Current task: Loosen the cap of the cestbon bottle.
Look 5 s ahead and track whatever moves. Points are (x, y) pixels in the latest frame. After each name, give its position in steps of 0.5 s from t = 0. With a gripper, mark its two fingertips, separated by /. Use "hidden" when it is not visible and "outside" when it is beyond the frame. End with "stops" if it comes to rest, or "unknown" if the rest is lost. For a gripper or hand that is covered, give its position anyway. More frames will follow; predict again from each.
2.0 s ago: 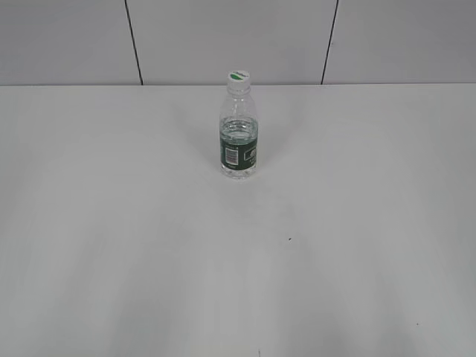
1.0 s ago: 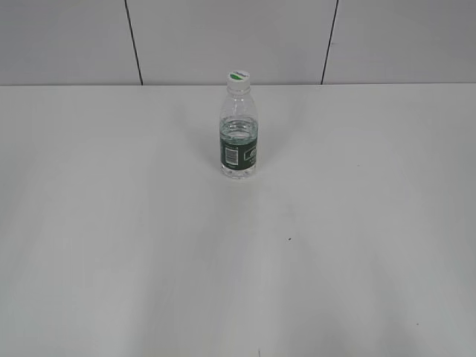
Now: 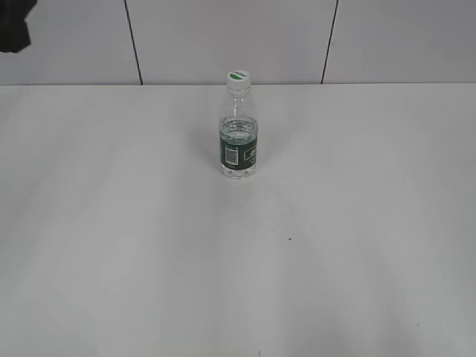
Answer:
robot's left gripper: outside (44, 51)/(79, 57) (116, 91)/(139, 101) (152, 119)/(172, 130) (165, 110)/(187, 121) (182, 110)/(203, 128) (188, 119)/(211, 138) (197, 136)/(220, 153) (210, 131)/(234, 147) (224, 130)/(247, 148) (232, 134)/(255, 152)

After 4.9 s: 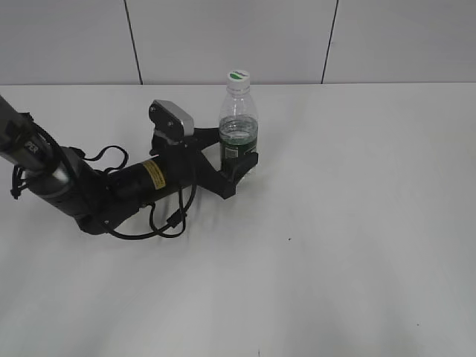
clear water bottle with green label: (239, 129) (239, 129) (239, 129) (240, 130) (244, 141) (251, 163) (253, 167) (251, 174) stops
white bottle cap with green logo: (239, 79) (239, 79) (239, 79) (240, 80) (249, 89) (262, 110) (262, 113) (259, 120) (256, 124) stops
robot's left gripper: (231, 136)/(254, 154) (239, 128)/(262, 146) (244, 127)/(267, 143) (249, 129)/(265, 140) (258, 127)/(272, 142) (269, 162)/(274, 182) (271, 171)/(276, 191) (268, 180)/(275, 200) stops

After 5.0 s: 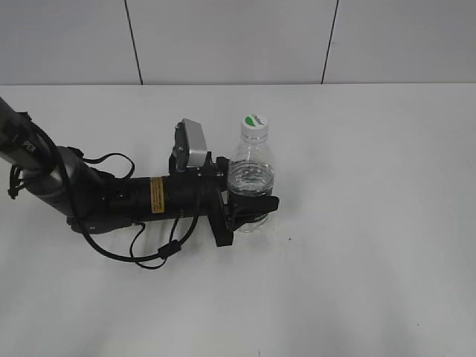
robot's right gripper: outside outside outside outside (419, 92)/(460, 85) (337, 74)/(378, 68) (253, 64)/(297, 60) (233, 105)/(274, 97) (232, 117)/(272, 108) stops

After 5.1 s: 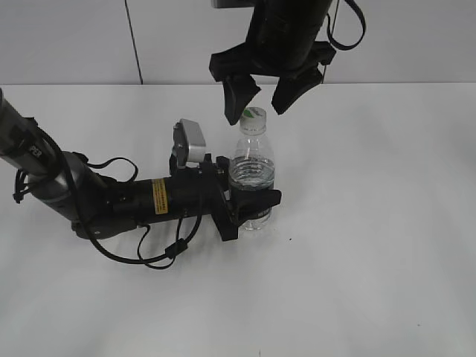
white bottle cap with green logo: (253, 118) (253, 118) (253, 118) (252, 119) (251, 119) (253, 118) (259, 89) (289, 49) (349, 31) (409, 121) (395, 173)
robot's right gripper: (233, 118)/(273, 108) (234, 123)/(271, 113) (241, 121)/(260, 116) (238, 125)/(251, 114) (243, 129)/(243, 113) (253, 130)/(240, 112) (259, 111)/(244, 94) (275, 43)/(280, 24) (351, 31)/(369, 20) (395, 124)/(412, 117) (382, 179)/(397, 173)

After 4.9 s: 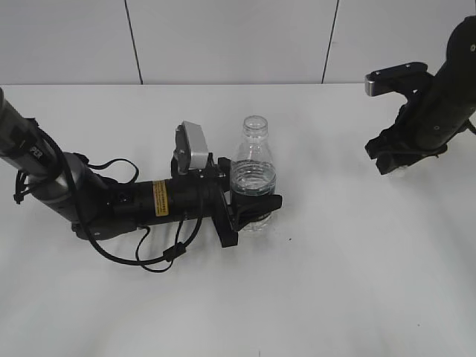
white bottle cap with green logo: (396, 168) (391, 188) (390, 196) stops
robot's left gripper: (270, 180)/(279, 200) (270, 181)/(279, 200) (270, 180)/(279, 200) (270, 180)/(279, 200) (266, 182)/(279, 209) (272, 142)/(286, 167) (280, 89)/(295, 108) (197, 2)/(229, 7) (62, 22)/(104, 26) outside/(15, 83) outside
robot's right gripper: (384, 169)/(400, 163) (379, 190)/(394, 184) (375, 196)/(397, 187) (371, 192)/(402, 179) (372, 192)/(403, 180) (373, 195)/(404, 183) (371, 193)/(402, 183) (385, 140)/(420, 129) (405, 163)/(442, 151) (417, 143)/(457, 131) (456, 134)/outside

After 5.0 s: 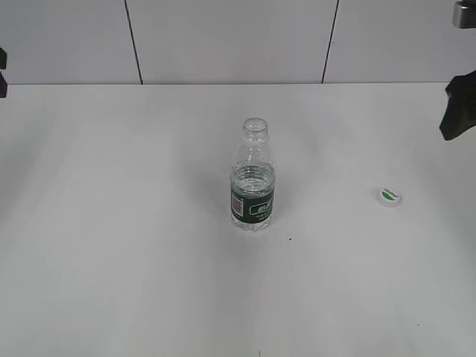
robot's right gripper: (451, 134)/outside (475, 123)/outside outside outside outside outside stops

